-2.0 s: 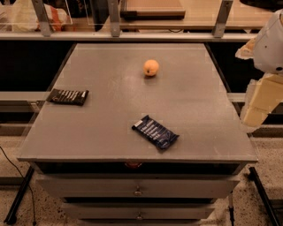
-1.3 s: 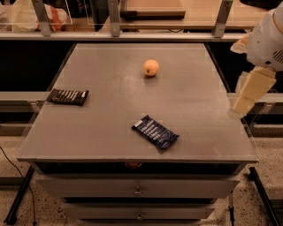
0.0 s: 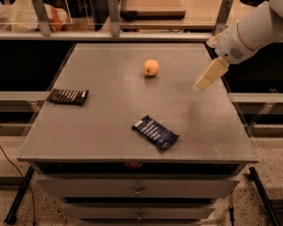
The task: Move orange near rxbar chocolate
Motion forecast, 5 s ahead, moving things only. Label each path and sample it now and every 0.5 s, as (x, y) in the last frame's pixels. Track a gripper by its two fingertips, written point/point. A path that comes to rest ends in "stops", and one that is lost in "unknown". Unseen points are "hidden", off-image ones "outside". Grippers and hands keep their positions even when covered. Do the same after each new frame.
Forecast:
orange: (151, 68) (151, 68) (151, 68) (151, 68) (151, 68) (151, 68) (151, 68) (150, 65) (145, 65) (139, 66) (133, 68)
robot gripper: (196, 89)/(207, 43) (179, 87)/(191, 44) (167, 86)/(179, 44) (156, 85)/(171, 45) (146, 85)/(162, 46) (145, 84)/(158, 50) (145, 79)/(150, 61) (145, 75)/(148, 60) (141, 74)/(143, 60) (136, 76)/(136, 61) (130, 77)/(130, 61)

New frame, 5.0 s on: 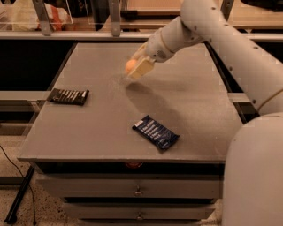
orange: (133, 68) (108, 75) (99, 79) (96, 80) (92, 78) (84, 78) (82, 79) (82, 79) stops
robot gripper: (130, 77)/(130, 61) (109, 86)/(104, 69) (101, 89)/(95, 72) (98, 90)/(92, 73) (94, 88)/(87, 71) (87, 88)/(79, 71) (84, 89)/(77, 72) (85, 89)/(77, 72) (84, 87)/(77, 71) (87, 88)/(76, 64) (93, 90)/(77, 56)

